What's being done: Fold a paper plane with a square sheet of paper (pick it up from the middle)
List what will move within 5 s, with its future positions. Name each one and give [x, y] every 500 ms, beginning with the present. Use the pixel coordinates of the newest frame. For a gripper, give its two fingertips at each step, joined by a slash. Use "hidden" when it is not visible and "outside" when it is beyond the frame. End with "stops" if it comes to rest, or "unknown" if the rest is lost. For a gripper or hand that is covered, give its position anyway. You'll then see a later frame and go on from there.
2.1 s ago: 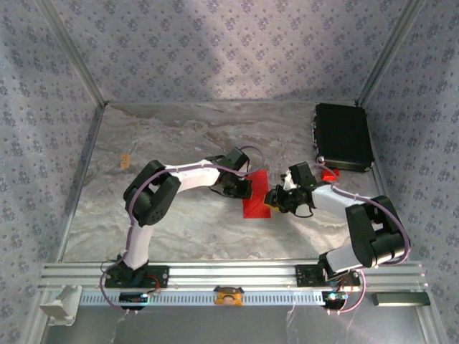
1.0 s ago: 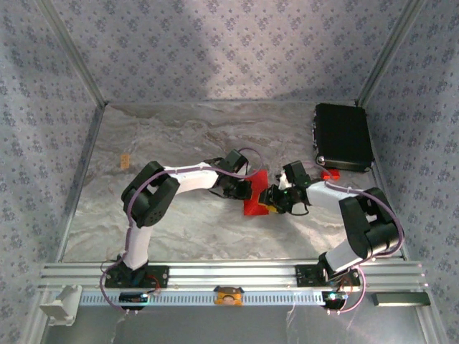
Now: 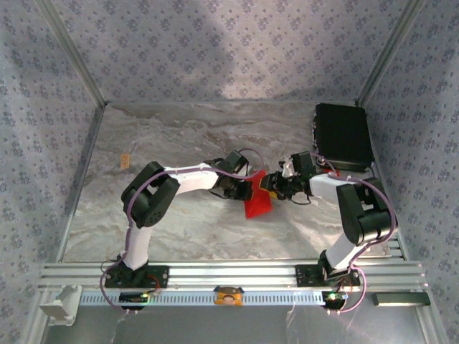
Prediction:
red paper sheet: [255, 193] [256, 194] [256, 194] [257, 192] [259, 190] [261, 188] [261, 186] [249, 189] [242, 191] stops
robot's left gripper: [249, 199]/[249, 199] [248, 199]/[250, 199] [248, 199]/[251, 199] [242, 197]/[248, 197] [222, 182]/[231, 182] [192, 179]/[216, 175] [170, 183]/[194, 173] [166, 184]/[189, 174] [189, 185]/[208, 180] [211, 190]/[224, 186] [223, 191]/[233, 187]
robot's right gripper: [259, 187]/[265, 192] [262, 190]/[265, 193] [264, 191]/[265, 192] [265, 190]/[265, 190] [268, 180]/[268, 180] [282, 173]/[283, 173] [257, 179]/[257, 179] [231, 190]/[234, 189] [246, 184]/[251, 185] [250, 190]/[250, 191] [251, 193]/[251, 193]

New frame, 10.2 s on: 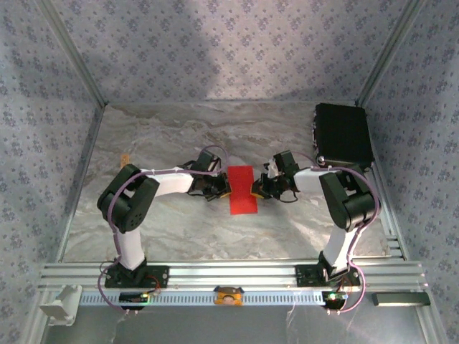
red paper sheet: [242, 190] [241, 188] [239, 187] [237, 187] [235, 186] [235, 185] [235, 185] [236, 189] [236, 193] [235, 196] [235, 198]
robot's left gripper: [229, 193]/[229, 193] [229, 189]/[229, 189] [226, 185]/[226, 184] [226, 186]/[226, 186] [225, 188]/[225, 188] [220, 188]/[226, 183] [214, 187]/[222, 182] [216, 179]/[221, 176] [228, 173]/[231, 171] [230, 181]/[235, 179] [232, 185]/[235, 184]
robot's right gripper: [251, 192]/[252, 193] [250, 186]/[256, 188] [236, 213]/[244, 203] [232, 209]/[238, 198] [231, 204]/[234, 198] [234, 200]/[234, 200] [237, 196]/[238, 196] [235, 199]/[235, 198] [231, 203]/[231, 203] stops

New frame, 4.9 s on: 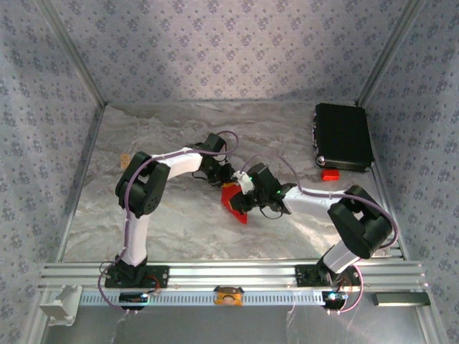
robot's right gripper: [230, 203]/[230, 203] [238, 200]/[238, 200] [241, 202]/[242, 202] stops

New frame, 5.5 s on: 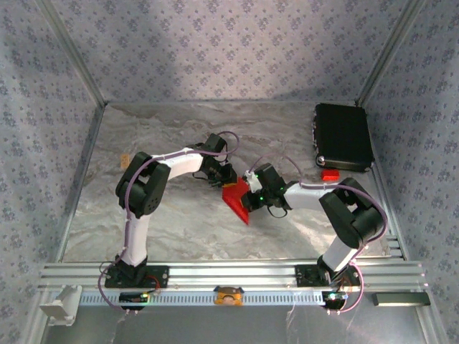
robot's left gripper: [232, 185]/[235, 184] [232, 185]/[236, 184] [227, 183]/[231, 181] [233, 196]/[233, 196] [235, 197]/[235, 197] [233, 202]/[233, 202] stops
robot's right gripper: [242, 202]/[243, 202] [242, 202]/[242, 202] [241, 201]/[241, 200] [241, 201]/[242, 200] [241, 201]/[242, 200] [241, 201]/[242, 200] [241, 201]/[242, 200] [241, 198]/[244, 198] [233, 213]/[234, 213] [235, 214]/[236, 214] [238, 216]/[238, 216]

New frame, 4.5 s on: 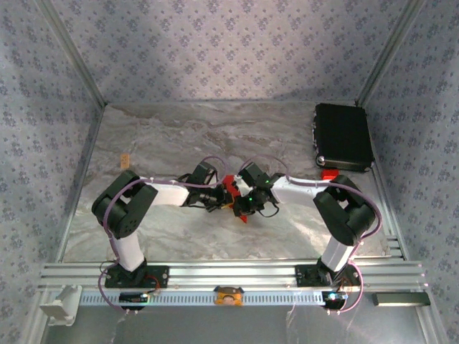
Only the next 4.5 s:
robot's left gripper: [232, 203]/[232, 203] [232, 203]/[232, 203] [233, 203]/[233, 203] [233, 203]/[233, 203] [233, 202]/[233, 202] [233, 202]/[233, 202] [236, 194]/[236, 194] [236, 205]/[236, 205] stops
robot's right gripper: [235, 214]/[236, 214] [238, 216]/[238, 216] [241, 219]/[242, 219] [245, 223]/[246, 223] [240, 213]/[241, 213] stops

